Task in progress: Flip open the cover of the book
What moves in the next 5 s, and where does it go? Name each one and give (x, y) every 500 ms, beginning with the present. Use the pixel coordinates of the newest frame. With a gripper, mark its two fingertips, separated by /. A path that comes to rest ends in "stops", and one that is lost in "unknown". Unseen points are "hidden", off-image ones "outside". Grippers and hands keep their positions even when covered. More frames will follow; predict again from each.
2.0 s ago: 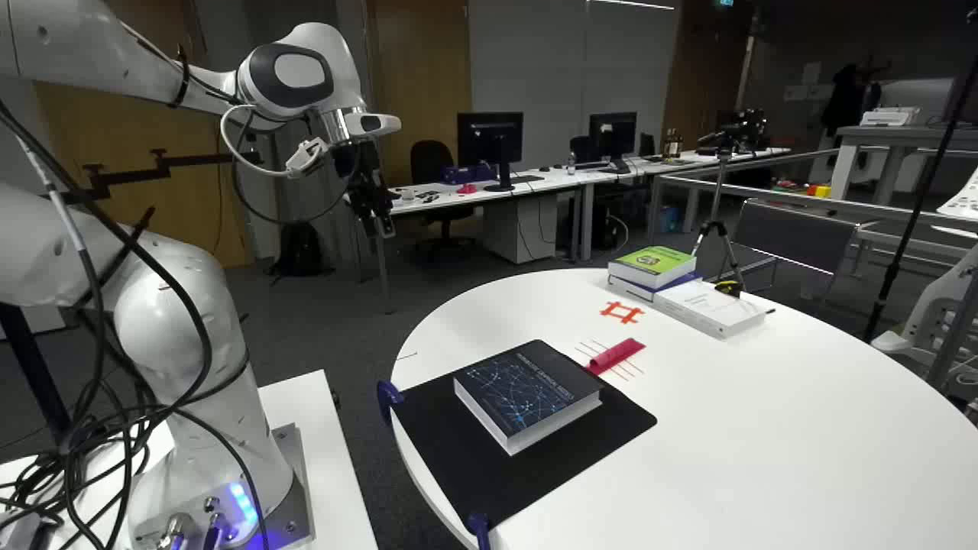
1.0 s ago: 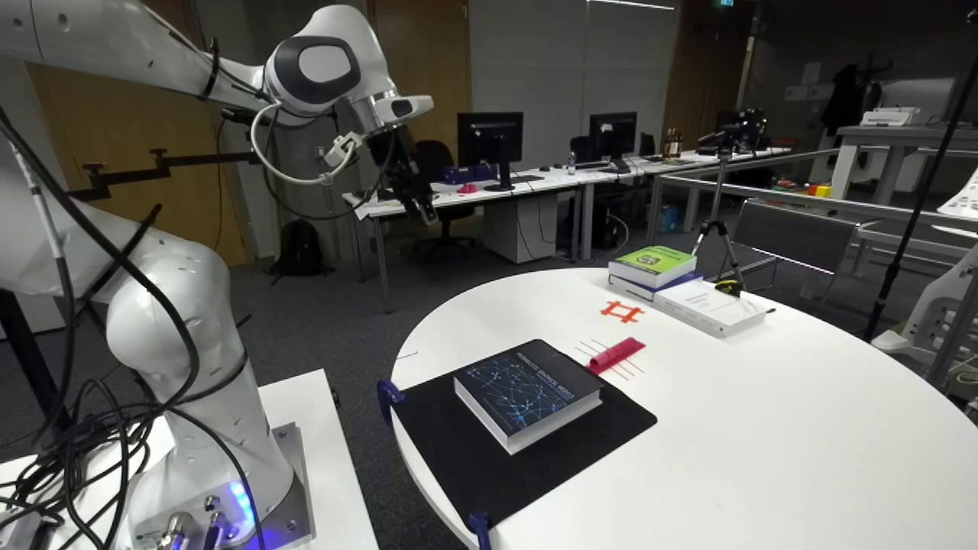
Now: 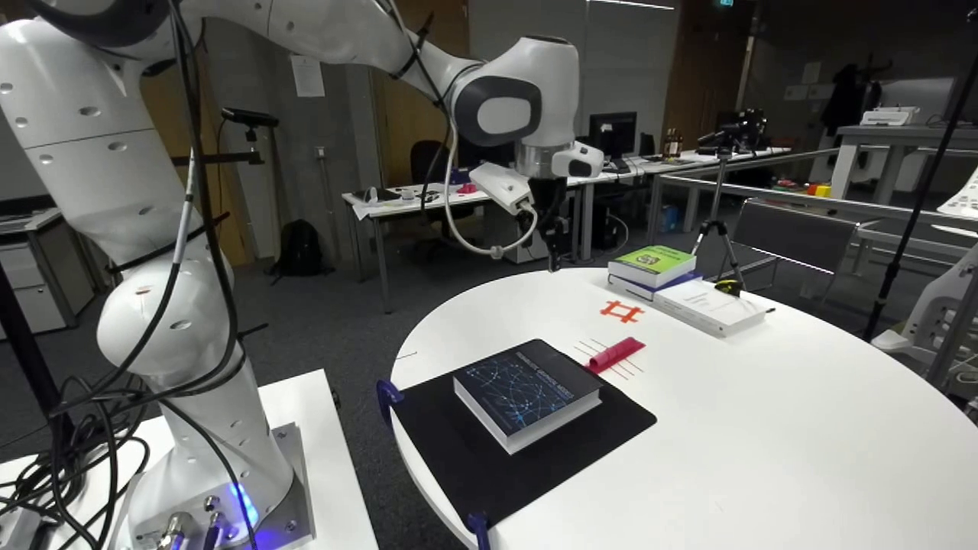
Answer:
gripper: (555, 272)/(529, 250) (580, 313)/(548, 286) (589, 327)/(557, 298) (587, 371)/(559, 338) (583, 398)/(557, 360) (592, 394)/(567, 356) (600, 378)/(575, 340) (606, 394)/(576, 359) (599, 395)/(570, 361) (595, 396)/(567, 362) (589, 391)/(563, 355)

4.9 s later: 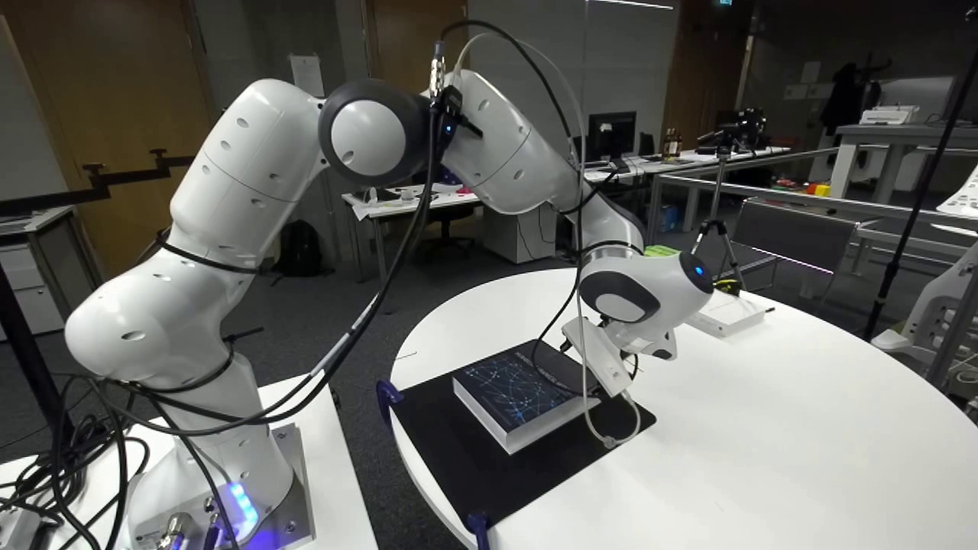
gripper: (589, 392)/(563, 356) (591, 385)/(566, 349) (597, 363)/(570, 328) (595, 355)/(568, 320) (614, 364)/(586, 330) (608, 386)/(582, 350) (598, 393)/(576, 355) (589, 400)/(568, 362) (586, 397)/(565, 359) (587, 385)/(566, 348) (586, 357)/(563, 322)

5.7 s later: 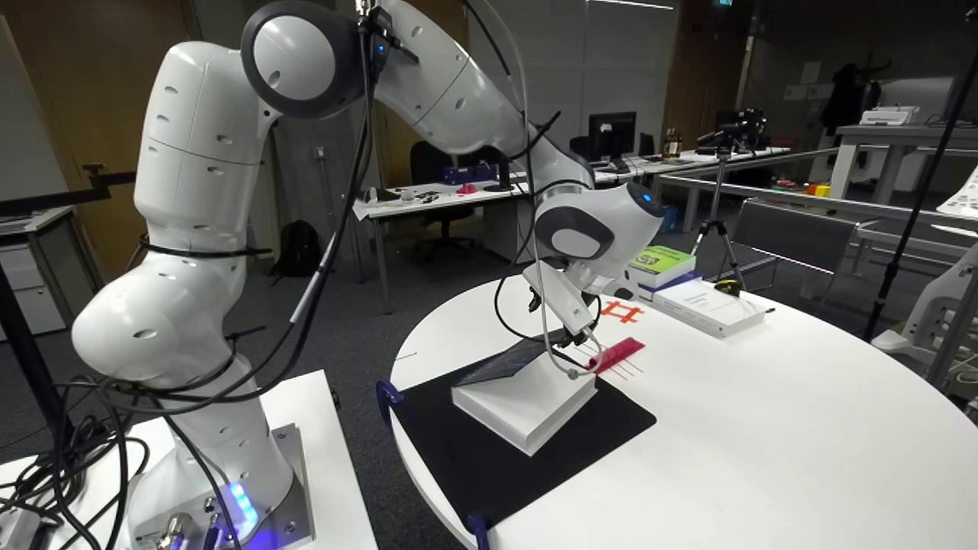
dark blue hardcover book: (524, 391) (524, 388) (523, 382) (518, 376) (512, 371) (507, 372) (503, 380) stops
gripper: (560, 346)/(533, 314) (542, 337)/(516, 305) (525, 327)/(497, 297) (507, 314)/(478, 288) (485, 302)/(454, 279) (463, 303)/(432, 282) (447, 303)/(415, 284) (464, 288)/(430, 276) (484, 269)/(448, 264) (512, 258)/(476, 254) (517, 263)/(481, 260)

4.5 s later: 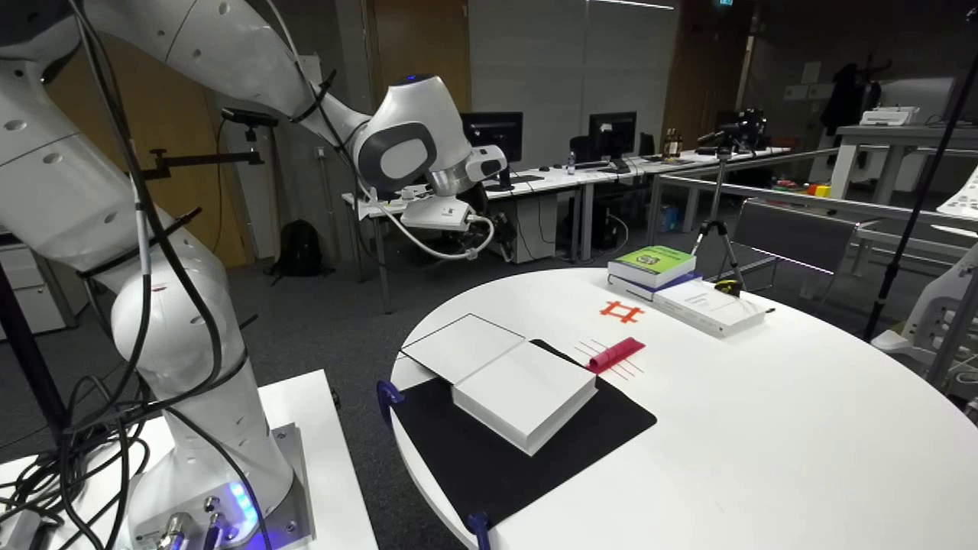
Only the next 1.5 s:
gripper: (510, 258)/(475, 254) (517, 262)/(481, 258) (499, 305)/(465, 297) (463, 332)/(433, 316)

